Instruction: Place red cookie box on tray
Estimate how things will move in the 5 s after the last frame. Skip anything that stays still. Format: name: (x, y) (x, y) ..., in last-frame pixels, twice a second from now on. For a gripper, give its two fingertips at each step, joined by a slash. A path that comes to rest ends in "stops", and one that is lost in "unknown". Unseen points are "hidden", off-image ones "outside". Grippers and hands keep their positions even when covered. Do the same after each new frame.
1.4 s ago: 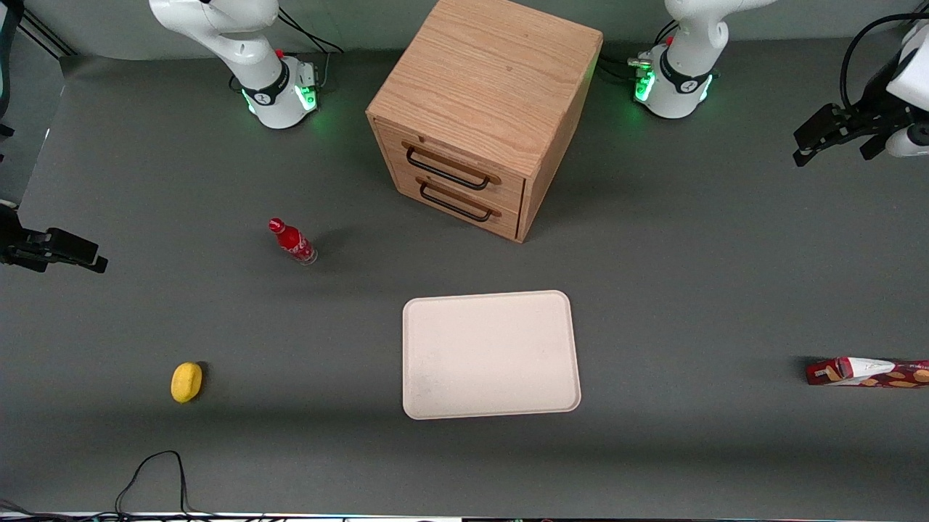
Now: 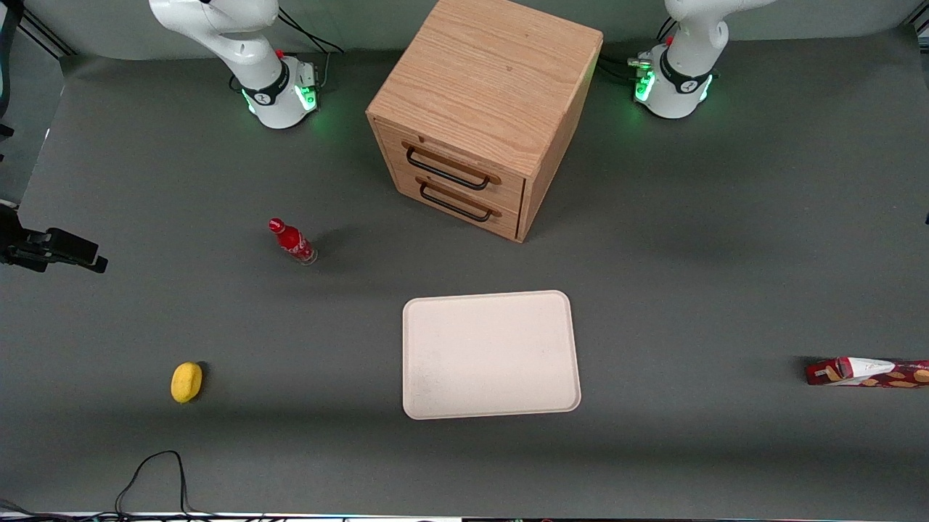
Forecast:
red cookie box: (869, 373) (869, 373) (869, 373) (869, 373) (870, 372) (873, 368) (898, 355) (850, 327) (679, 323) (577, 347) (562, 345)
gripper: outside outside outside (892, 337)/(912, 380) (881, 356)/(896, 386) (881, 368)/(882, 370) outside (880, 312)/(882, 312) (673, 318)/(675, 318) (572, 344)/(574, 344) (560, 344)/(563, 344)

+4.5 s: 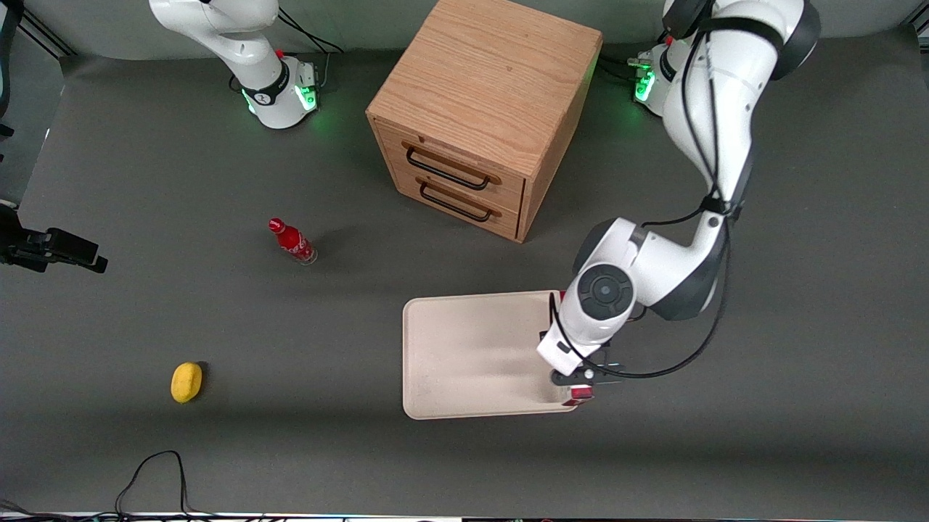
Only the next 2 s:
gripper: (570, 345)/(572, 345) (560, 344)/(563, 344) (557, 350)/(594, 347) (707, 310)/(764, 301) (802, 227)/(861, 219)

